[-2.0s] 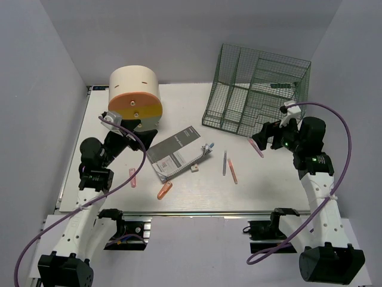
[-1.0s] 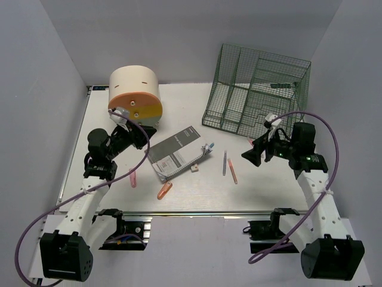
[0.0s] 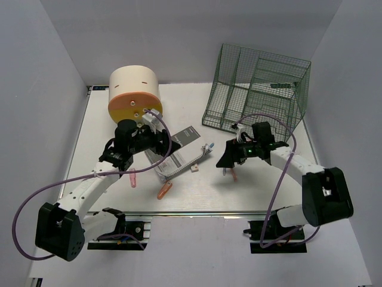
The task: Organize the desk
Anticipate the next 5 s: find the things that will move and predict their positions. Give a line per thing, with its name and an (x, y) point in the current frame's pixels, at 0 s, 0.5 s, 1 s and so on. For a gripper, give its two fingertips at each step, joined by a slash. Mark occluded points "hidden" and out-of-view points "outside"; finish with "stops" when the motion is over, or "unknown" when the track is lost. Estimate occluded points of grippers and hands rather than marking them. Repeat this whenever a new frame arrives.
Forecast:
grey spiral-bound booklet: (177, 154) (177, 154) (177, 154) (175, 152) (177, 149) (180, 148) (182, 148) (185, 148) (188, 148) (198, 142) (200, 132)
small white eraser: (194, 166) (194, 166) (194, 166) (194, 166) (195, 166) (196, 165) (197, 165) (199, 167) (201, 168) stops
robot's left gripper: (168, 137)/(180, 145) (164, 139)/(178, 147) (163, 138)/(177, 146) (163, 137)/(177, 146) (171, 141)/(184, 151) (178, 150)/(192, 162) (181, 147)/(193, 157) (182, 149)/(187, 152) (183, 149)/(183, 149) (178, 139)/(178, 139) (172, 135)/(172, 135)
robot's right gripper: (216, 165)/(223, 161) (204, 155)/(213, 155) (199, 148)/(208, 150) (202, 147)/(202, 147) (201, 140)/(201, 140) (200, 134)/(200, 134) (199, 134)/(199, 134) (199, 133)/(199, 133) (199, 133)/(202, 134) (209, 128)/(215, 126) (215, 121)/(225, 112)

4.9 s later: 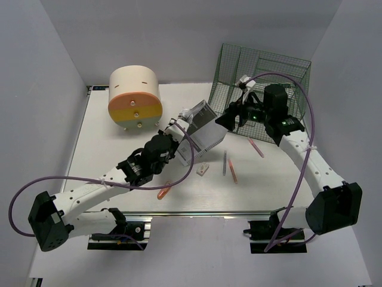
grey spiral-bound booklet: (200, 133) (199, 126) (205, 131) (206, 131) (206, 133) (211, 141) (211, 139) (213, 142) (210, 140) (208, 135) (205, 131)
robot's left gripper: (173, 135)/(173, 135) (170, 133)/(170, 133) (173, 136)/(173, 136) (177, 135)/(177, 135) (175, 142)/(175, 142) (179, 143)/(179, 143) (180, 142)/(180, 142) (193, 145)/(193, 145) (206, 142)/(206, 142) (204, 141)/(204, 141) (200, 133)/(201, 134)
robot's right gripper: (215, 120)/(225, 111) (213, 123)/(222, 112) (213, 126)/(217, 117) (216, 135)/(219, 120) (228, 111)/(238, 91) (241, 92)/(256, 76) (240, 117)/(245, 95) (234, 131)/(232, 104) (231, 136)/(229, 110) (230, 129)/(229, 115) (228, 125)/(228, 121)

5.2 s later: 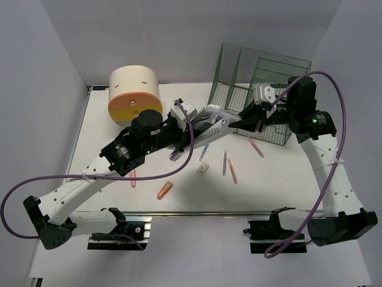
grey spiral-bound booklet: (204, 129) (204, 129) (205, 130) (204, 128) (205, 126) (204, 131) (202, 139) (201, 144) (200, 147) (200, 148) (191, 134)
robot's left gripper: (199, 132)/(200, 132) (200, 137)/(200, 137) (196, 134)/(198, 136) (177, 117)/(191, 131) (186, 138)/(198, 157) (179, 127)/(194, 146) (186, 133)/(198, 154) (181, 128)/(195, 148) (196, 139)/(202, 154) (199, 149)/(199, 151) (190, 138)/(192, 139)
robot's right gripper: (227, 124)/(227, 121) (224, 130)/(223, 122) (222, 131)/(222, 129) (223, 126)/(223, 125) (223, 126)/(223, 124) (222, 133)/(222, 131) (220, 138)/(220, 136) (220, 141)/(220, 140) (219, 147)/(219, 145) (217, 144)/(217, 142) (223, 125)/(233, 102)

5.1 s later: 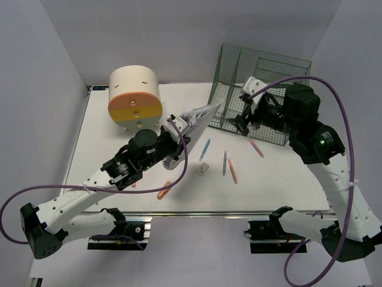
grey spiral-bound booklet: (190, 132) (205, 103) (217, 74) (218, 71) (220, 76) (220, 80) (220, 83) stops
robot's left gripper: (189, 136)/(191, 137) (206, 109)/(208, 110) (215, 76)/(217, 76) (218, 73)/(220, 73) (221, 75)/(222, 76) (220, 80)/(222, 80) (216, 76)/(226, 80) (213, 66)/(227, 73) (190, 76)/(190, 76) (150, 118)/(160, 117) (132, 119)/(143, 117)
robot's right gripper: (227, 118)/(238, 98) (244, 115)/(244, 115) (249, 122)/(249, 122) (248, 128)/(248, 128) (245, 134)/(245, 134) (244, 135)/(244, 135) (244, 135)/(244, 135) (243, 136)/(243, 136) (232, 147)/(238, 139) (231, 148)/(233, 145) (230, 152)/(233, 147)

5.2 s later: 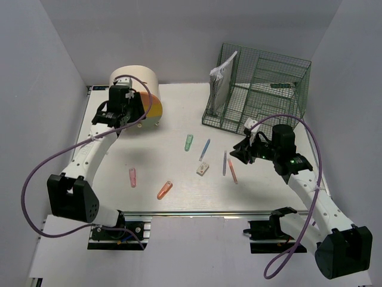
orange drawer: (134, 100) (134, 100) (134, 100) (134, 104) (134, 106) stops
robot's left gripper: (131, 115)/(143, 113) (129, 107)/(141, 104) (131, 105)/(136, 104) (131, 112)/(136, 111) (129, 119)/(141, 117) (130, 120)/(142, 117) (132, 119)/(141, 118) (148, 139)/(159, 144) (140, 141)/(154, 146) (136, 141)/(150, 145) (134, 141)/(149, 144)
robot's right gripper: (230, 152)/(233, 147) (231, 151)/(234, 146) (232, 151)/(236, 146) (233, 151)/(236, 146) (231, 153)/(237, 144) (232, 154)/(237, 146) (231, 156)/(236, 147) (225, 179)/(222, 166) (208, 177)/(201, 166) (204, 175)/(196, 167) (205, 172)/(201, 167)

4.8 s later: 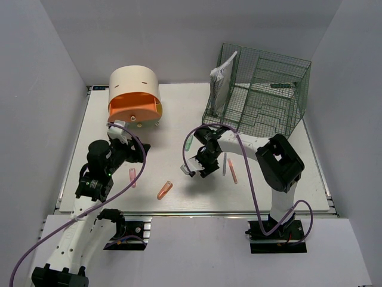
robot's left gripper: (135, 141)/(149, 144) (133, 140)/(147, 144) (126, 139)/(141, 141) (123, 138)/(139, 140) (122, 138)/(138, 139) (121, 138)/(137, 139) (130, 138)/(132, 138) (140, 138)/(140, 138) (135, 132)/(135, 132) (133, 129)/(133, 129) (134, 119)/(134, 119)
robot's right gripper: (206, 174)/(199, 167) (204, 171)/(200, 167) (173, 118)/(172, 111) (144, 97)/(146, 91) (133, 96)/(134, 90) (131, 102)/(134, 89) (147, 88)/(147, 88) (201, 146)/(201, 146) (215, 147)/(215, 147) (222, 143)/(222, 143) (224, 140)/(224, 140)

